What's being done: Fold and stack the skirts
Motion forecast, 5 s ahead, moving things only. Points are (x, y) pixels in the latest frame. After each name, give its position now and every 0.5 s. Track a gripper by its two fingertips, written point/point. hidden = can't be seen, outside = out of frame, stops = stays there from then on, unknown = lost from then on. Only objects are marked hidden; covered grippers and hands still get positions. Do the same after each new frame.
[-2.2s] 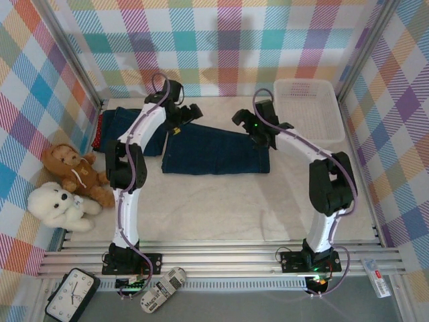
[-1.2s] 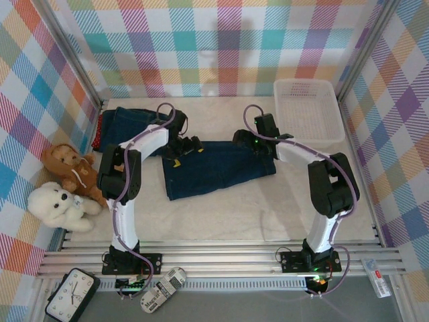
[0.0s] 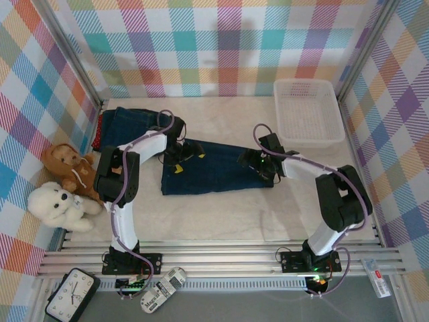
robot's left gripper: (182, 169)/(200, 157) (175, 173)/(194, 161) (168, 181)/(188, 171) (210, 163)/(225, 157) (233, 190)/(234, 190) (233, 190)/(234, 190) (233, 190)/(234, 190) (233, 190)/(234, 190) (233, 190)/(237, 189) (248, 188)/(253, 187) (246, 195)/(252, 194)
robot's right gripper: (241, 163)/(259, 174) (238, 162)/(256, 174) (245, 162)/(263, 173) (262, 167)/(280, 181) (268, 183)/(281, 198) (262, 181)/(271, 196) (263, 181)/(269, 196) (260, 176)/(267, 191) (264, 183)/(266, 187) stops

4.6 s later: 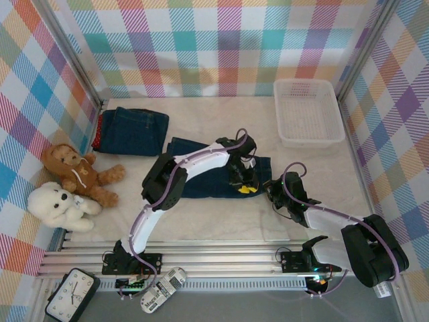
dark blue denim skirt: (210, 172) (210, 172) (203, 172) (196, 171) (191, 171) (190, 171) (190, 172) (190, 172) (195, 178) (199, 181) (199, 181)
robot's left gripper: (249, 191)/(254, 191) (241, 191)/(251, 190) (169, 169)/(179, 164) (163, 177)/(167, 175) (165, 176)/(167, 175) (165, 176)/(168, 174) (156, 176)/(163, 173) (161, 169)/(167, 165) (175, 189)/(180, 186) (175, 163)/(186, 158) (168, 177)/(183, 169)
robot's right gripper: (265, 185)/(265, 186) (266, 185)/(267, 186) (260, 169)/(261, 170) (214, 158)/(214, 157) (183, 168)/(183, 168) (177, 171)/(178, 171) (180, 177)/(186, 172) (198, 149)/(198, 149) (215, 169)/(215, 169) (212, 164)/(221, 165) (208, 168)/(214, 168)

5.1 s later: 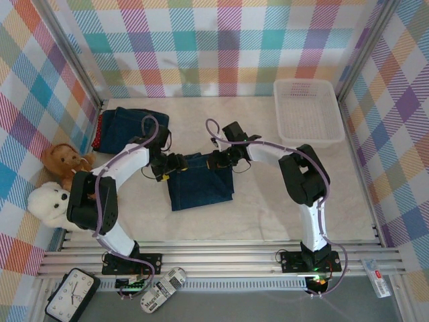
robot's left gripper: (169, 176)/(183, 169) (170, 173)/(178, 169) (169, 176)/(170, 175) (169, 175)/(170, 175) (174, 169)/(174, 169) (167, 175)/(174, 171) (176, 175)/(180, 171) (179, 190)/(185, 183) (175, 159)/(188, 146) (174, 167)/(187, 154) (168, 162)/(185, 148)
robot's right gripper: (208, 167)/(210, 167) (196, 159)/(196, 159) (195, 162)/(202, 161) (197, 165)/(197, 165) (205, 164)/(205, 164) (206, 165)/(215, 167) (200, 159)/(200, 159) (199, 160)/(201, 161) (199, 171)/(216, 171) (200, 185)/(215, 184) (201, 182)/(218, 181)

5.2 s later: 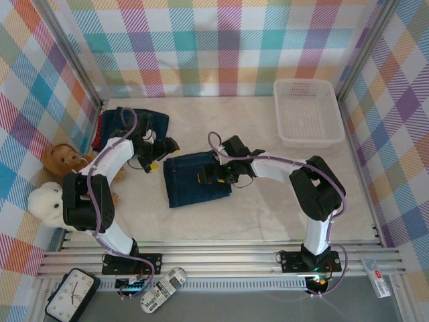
dark blue denim skirt: (196, 179) (196, 179) (196, 179) (196, 179) (198, 179) (199, 178) (188, 166) (166, 143) (133, 123) (135, 129) (135, 129)
robot's left gripper: (159, 166)/(177, 152) (166, 183)/(180, 171) (167, 183)/(181, 173) (168, 183)/(183, 174) (170, 183)/(179, 177) (176, 179)/(178, 178) (176, 167)/(177, 167) (156, 125)/(157, 125) (112, 110)/(113, 111) (89, 120)/(112, 116) (99, 131)/(121, 116)
robot's right gripper: (200, 180)/(217, 180) (192, 171)/(209, 172) (193, 174)/(210, 177) (183, 168)/(199, 171) (186, 166)/(202, 172) (187, 165)/(203, 172) (208, 155)/(226, 161) (230, 146)/(251, 153) (233, 148)/(254, 154) (247, 147)/(270, 153) (286, 154)/(310, 163)

